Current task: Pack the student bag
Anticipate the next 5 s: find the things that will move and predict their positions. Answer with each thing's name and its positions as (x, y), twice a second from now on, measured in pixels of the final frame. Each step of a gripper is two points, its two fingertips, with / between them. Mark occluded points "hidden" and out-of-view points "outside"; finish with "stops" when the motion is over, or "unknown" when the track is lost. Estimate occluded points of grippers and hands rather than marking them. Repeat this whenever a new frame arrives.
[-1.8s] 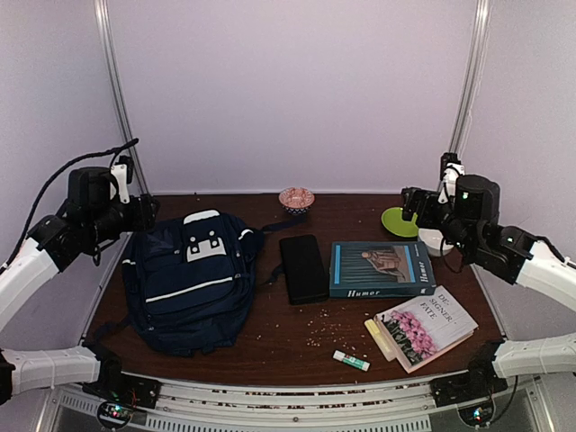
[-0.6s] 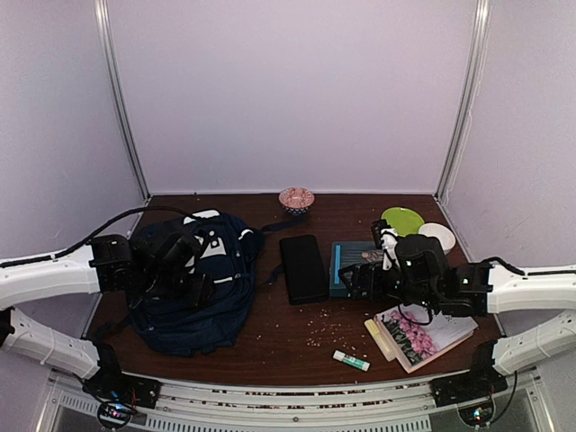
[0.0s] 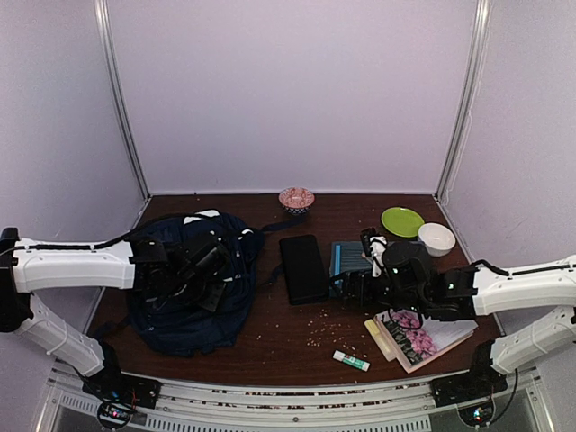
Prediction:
navy blue backpack: (190, 282) (190, 282) (200, 281) (210, 280) (213, 281) (214, 282) (215, 281) (219, 274) (223, 268) (229, 268) (230, 268)
left gripper: (229, 282)/(214, 311) (234, 281)/(215, 319) (244, 278)/(230, 303) (253, 274)/(246, 287) (220, 292)/(217, 302) (175, 315)/(176, 325) (175, 314)/(177, 324) (178, 309)/(179, 319) (183, 305)/(184, 315) (197, 301)/(197, 312) (227, 298)/(225, 312)
right gripper: (329, 280)/(338, 298) (325, 282)/(331, 300) (314, 279)/(321, 298) (304, 276)/(311, 296) (273, 279)/(282, 299) (238, 282)/(250, 304) (269, 268)/(271, 293) (271, 254)/(275, 277) (272, 242)/(277, 264) (267, 245)/(277, 269) (262, 274)/(275, 299)

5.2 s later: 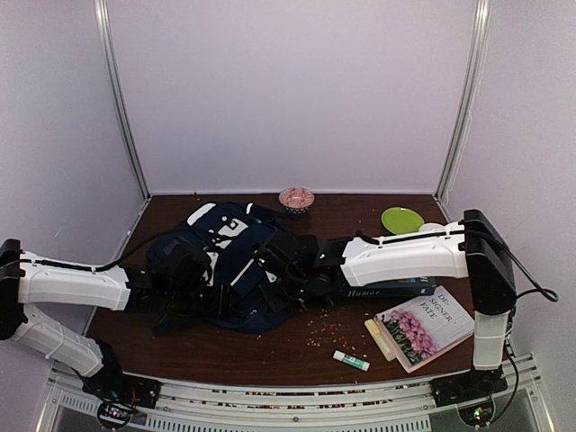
left gripper: (239, 298)/(237, 312) (242, 297)/(237, 313) (241, 295)/(231, 315) (242, 293)/(231, 314) (248, 300)/(236, 320) (239, 296)/(229, 312) (221, 290)/(217, 298) (220, 279)/(216, 286) (223, 270)/(220, 276) (229, 262)/(226, 268) (233, 258)/(230, 264)
right gripper: (261, 286)/(275, 311) (268, 292)/(280, 316) (274, 292)/(282, 315) (275, 293)/(283, 316) (275, 295)/(284, 318) (275, 291)/(285, 312) (267, 277)/(279, 300) (265, 284)/(277, 303) (261, 277)/(274, 297) (253, 271)/(267, 291) (247, 277)/(261, 300)

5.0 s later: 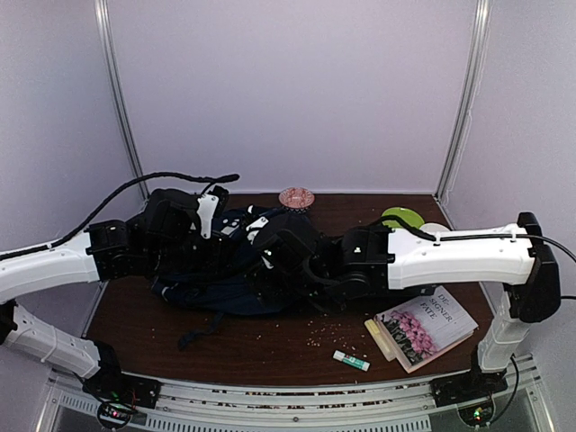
right gripper: (247, 277)/(261, 301) (247, 283)/(261, 302) (259, 283)/(271, 302) (271, 259)/(278, 282) (264, 261)/(275, 287) (263, 266)/(277, 293) (273, 275)/(287, 298) (277, 273)/(291, 292) (276, 264)/(288, 282) (267, 269)/(280, 287) (266, 274)/(278, 290)

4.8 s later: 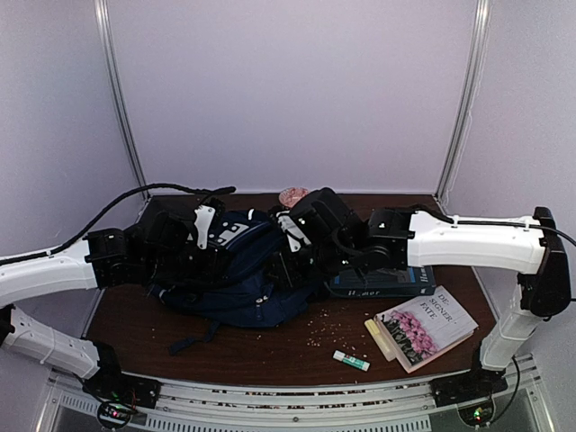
right gripper: (265, 273)/(278, 289) (267, 276)/(279, 292) (275, 289)/(288, 305) (300, 319)/(314, 335) (286, 315)/(300, 333) (272, 313)/(285, 332) (268, 311)/(281, 330) (267, 311)/(280, 333) (269, 312)/(282, 334) (273, 308)/(286, 329) (284, 299)/(295, 318)

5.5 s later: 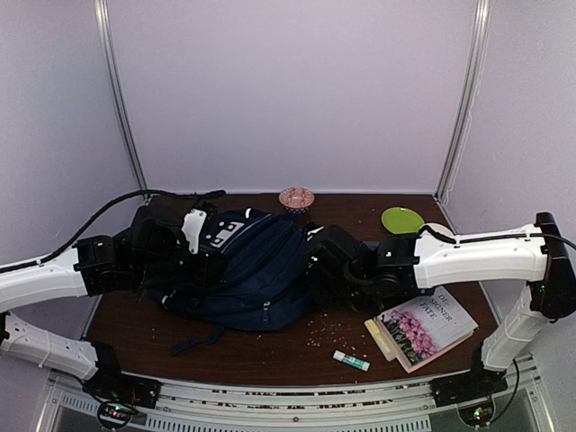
navy blue backpack: (234, 271) (230, 279) (225, 288) (226, 292) (227, 293) stops
left gripper: (223, 270)/(220, 276) (228, 276)/(220, 287) (246, 280)/(229, 299) (273, 304)/(255, 320) (277, 301)/(261, 320) (273, 300)/(261, 317) (264, 300)/(256, 313) (270, 308)/(263, 319) (288, 321)/(280, 334) stops
right gripper: (306, 283)/(312, 298) (301, 285)/(308, 303) (291, 295)/(299, 320) (290, 300)/(300, 325) (294, 302)/(303, 324) (293, 305)/(304, 325) (288, 309)/(303, 327) (296, 308)/(310, 324) (313, 304)/(324, 316) (307, 305)/(321, 318) (304, 308)/(317, 320)

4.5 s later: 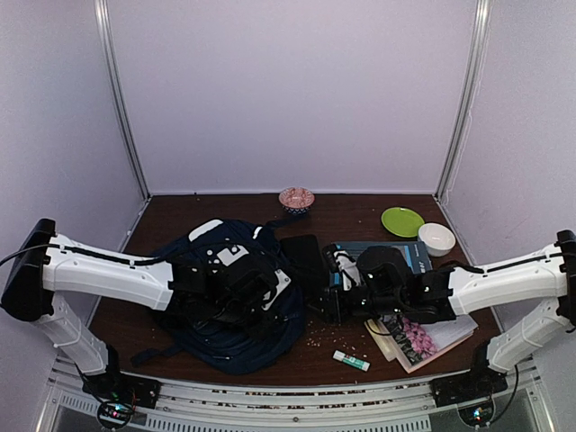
navy blue backpack: (229, 296) (229, 296) (221, 295) (212, 291) (210, 290) (210, 290) (209, 289) (209, 289) (207, 292) (203, 295) (198, 296)
left gripper: (284, 320)/(275, 333) (285, 320)/(275, 335) (254, 313)/(248, 324) (241, 294)/(238, 299) (236, 290)/(232, 295) (233, 289)/(229, 294) (229, 288)/(225, 294) (228, 290)/(225, 295) (223, 294)/(219, 300) (210, 299)/(206, 304) (196, 303)/(192, 308)
right gripper: (307, 305)/(320, 319) (303, 309)/(317, 320) (293, 305)/(308, 318) (270, 278)/(285, 293) (258, 296)/(273, 308) (252, 292)/(268, 306) (253, 296)/(269, 310) (260, 300)/(275, 314) (275, 289)/(286, 306) (276, 281)/(285, 298) (270, 278)/(279, 295)

